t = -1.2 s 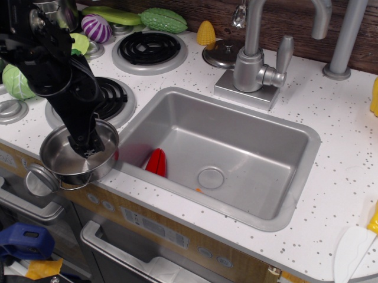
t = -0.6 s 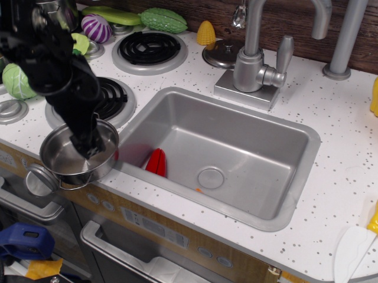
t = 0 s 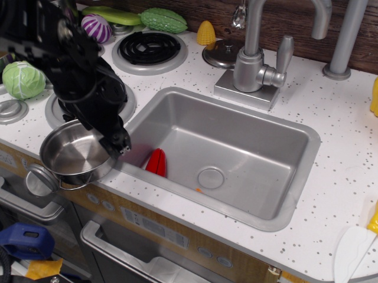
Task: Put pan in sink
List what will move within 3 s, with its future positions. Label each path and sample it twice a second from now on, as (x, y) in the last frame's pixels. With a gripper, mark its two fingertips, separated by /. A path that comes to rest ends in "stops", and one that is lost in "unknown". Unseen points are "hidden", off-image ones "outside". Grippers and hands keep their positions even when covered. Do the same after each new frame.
silver metal pan: (80, 153) (80, 153) (83, 152) (85, 152) (99, 146) (111, 117) (139, 118)
black robot gripper: (124, 151)/(94, 133) (133, 165)/(101, 147) (136, 168)/(107, 154) (138, 170)/(114, 161) (151, 172)/(130, 163) (153, 153)/(137, 137) (182, 151)/(162, 139)

